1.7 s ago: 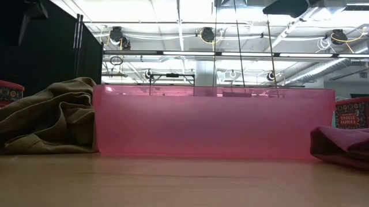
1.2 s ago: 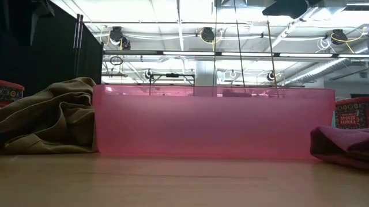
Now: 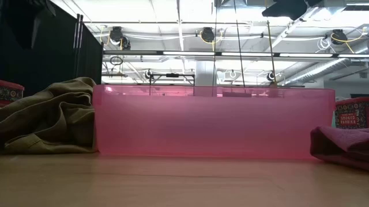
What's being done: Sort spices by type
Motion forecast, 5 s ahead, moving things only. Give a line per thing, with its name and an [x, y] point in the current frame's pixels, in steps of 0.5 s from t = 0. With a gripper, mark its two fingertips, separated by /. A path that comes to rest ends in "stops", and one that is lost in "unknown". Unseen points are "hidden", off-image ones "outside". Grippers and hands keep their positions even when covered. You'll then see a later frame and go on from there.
red patterned spice tin: [5, 105] [5, 105] [5, 105] [5, 105] [5, 105] [9, 100] [19, 90] [29, 79] [58, 68] [94, 62] [99, 71]
robot's left gripper: [32, 54]/outside [15, 72]/outside [29, 74]/outside [18, 84]/outside [10, 99]/outside [10, 106]/outside [2, 105]/outside [22, 79]/outside [81, 50]/[84, 50] [91, 57]/[100, 59] [96, 68]/[107, 68]

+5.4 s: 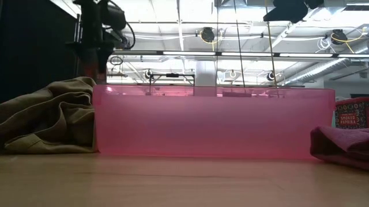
robot's left gripper: [91, 74]/[102, 74] [96, 94]/[108, 93] [101, 101]/[112, 100] [102, 104]/[113, 104] [102, 104]/[113, 104] [98, 109]/[109, 109] [94, 112]/[106, 113] [95, 112]/[107, 113] [94, 112]/[106, 113] [94, 112]/[107, 112] [96, 105]/[109, 105]
robot's right gripper: [274, 5]/[265, 18] [274, 5]/[265, 18] [276, 10]/[268, 24] [277, 14]/[269, 28] stops

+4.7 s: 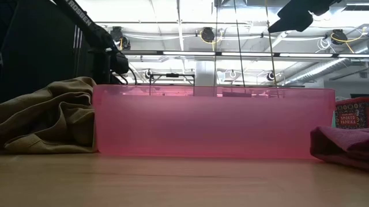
robot's left gripper: [94, 111]/[108, 112] [96, 98]/[110, 98] [114, 53]/[124, 47] [130, 26]/[135, 16] [134, 29]/[133, 25] [128, 4]/outside [121, 25]/[119, 16] [100, 27]/outside [66, 29]/outside [23, 35]/outside [64, 80]/[50, 70]
robot's right gripper: [278, 16]/[270, 30] [278, 16]/[270, 30] [276, 17]/[269, 30] [260, 11]/[258, 26] [238, 5]/[241, 22] [264, 14]/[274, 34] [321, 16]/[311, 42] [249, 0]/[235, 20] outside outside outside

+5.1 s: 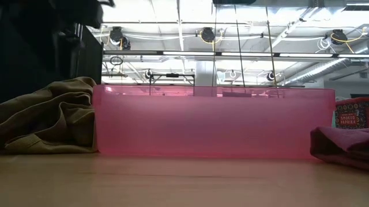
dark rectangular spice tin: hidden hidden hidden hidden hidden [161, 25] [159, 53] [157, 82] [160, 95] [161, 103] [161, 109]
robot's left gripper: [74, 83]/[61, 77] [106, 89]/[96, 90] [107, 102]/[98, 102] [109, 110]/[101, 111] [106, 105]/[101, 106] [161, 20]/[159, 15] [164, 50]/[164, 45] [160, 80]/[157, 76] [171, 88]/[170, 86] [162, 96]/[160, 95] [165, 99]/[163, 99]
robot's right gripper: outside/[215, 1] [220, 1]/[211, 8] [223, 9]/[214, 16] [228, 16]/[219, 26] [233, 8]/[222, 21] [272, 19]/[265, 33] [291, 21]/[281, 37] [299, 25]/[288, 41] [298, 24]/[287, 40] stops

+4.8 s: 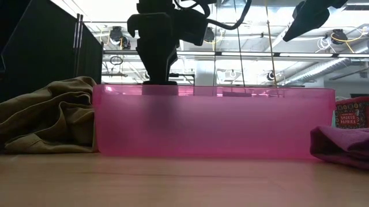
dark rectangular spice tin: [160, 108] [161, 112] [162, 117] stops
robot's left gripper: [166, 96]/[164, 96] [167, 101]/[165, 101] [164, 99]/[161, 99] [171, 72]/[167, 74] outside outside outside [155, 0]/outside stops
robot's right gripper: [295, 24]/[286, 39] [295, 24]/[286, 39] [295, 24]/[285, 39] [292, 25]/[284, 39] [284, 30]/[282, 42] [266, 24]/[268, 37] [361, 12]/[364, 34] outside outside outside outside

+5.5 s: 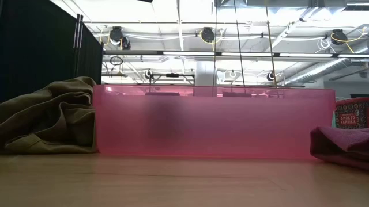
clear jar of brown spice: hidden hidden hidden hidden hidden hidden [316, 54] [291, 75] [288, 89] [285, 96] [283, 100]
robot's left gripper: [155, 1]/outside [155, 1]/outside [154, 4]/[152, 2] [154, 3]/[152, 2] [154, 4]/[152, 2] [154, 3]/[152, 2] [153, 6]/[151, 5] [153, 5]/[151, 5] [153, 5]/[151, 6] [151, 8]/[149, 9] [150, 11]/[147, 12]
robot's right gripper: outside outside outside outside outside outside [288, 44]/[302, 51] [282, 65]/[296, 67] [281, 79]/[295, 79] [278, 90]/[289, 90] [279, 95]/[291, 96]

